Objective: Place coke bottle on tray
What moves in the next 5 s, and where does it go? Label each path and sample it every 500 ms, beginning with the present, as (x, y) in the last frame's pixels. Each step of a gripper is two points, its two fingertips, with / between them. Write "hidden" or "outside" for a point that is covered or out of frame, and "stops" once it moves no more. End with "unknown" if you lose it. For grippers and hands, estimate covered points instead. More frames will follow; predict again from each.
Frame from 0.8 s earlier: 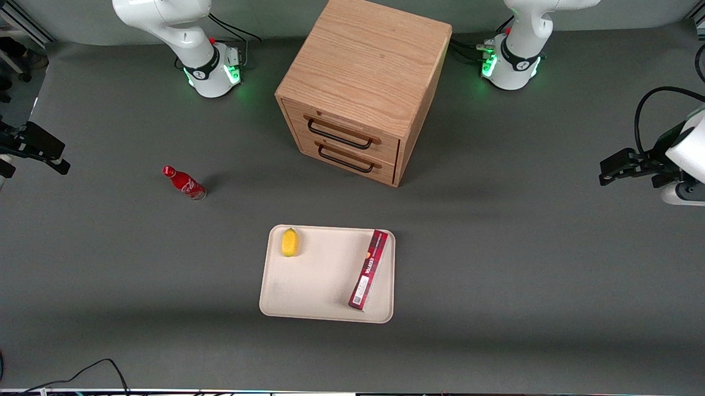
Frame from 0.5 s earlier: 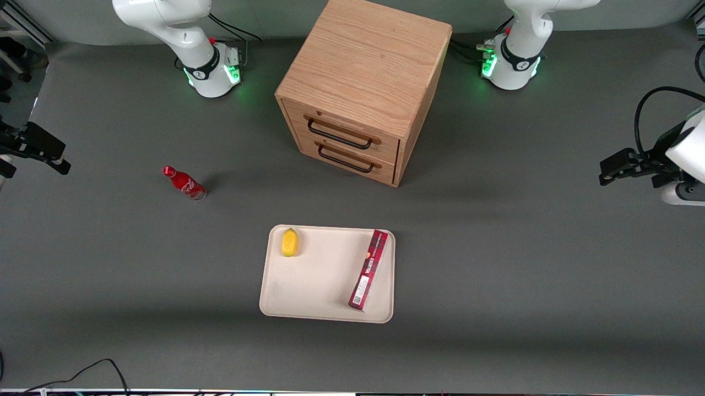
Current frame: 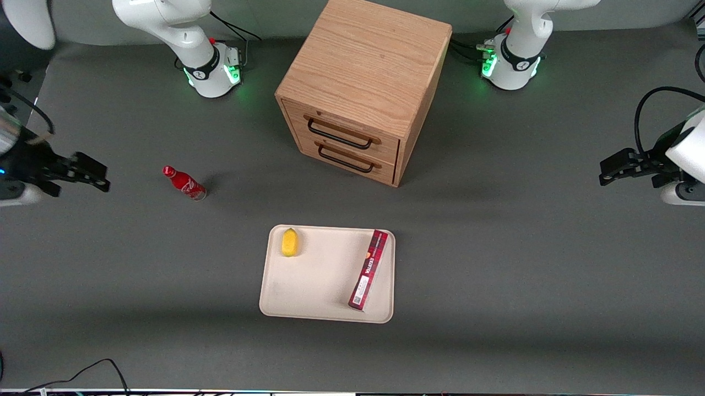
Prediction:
red coke bottle: (186, 185) (186, 185) (186, 185) (186, 185) (186, 185) (186, 198) (190, 215) (228, 246) (263, 273) (278, 286) (282, 288)
gripper: (64, 194)/(109, 189) (116, 200)/(153, 196) (149, 184)/(180, 180) (157, 176)/(184, 172) (162, 175)/(172, 173) (160, 180)/(170, 178) (161, 200)/(172, 198) (204, 235)/(217, 233) (242, 266)/(254, 265) (263, 278)/(275, 277) (245, 283)/(277, 280)

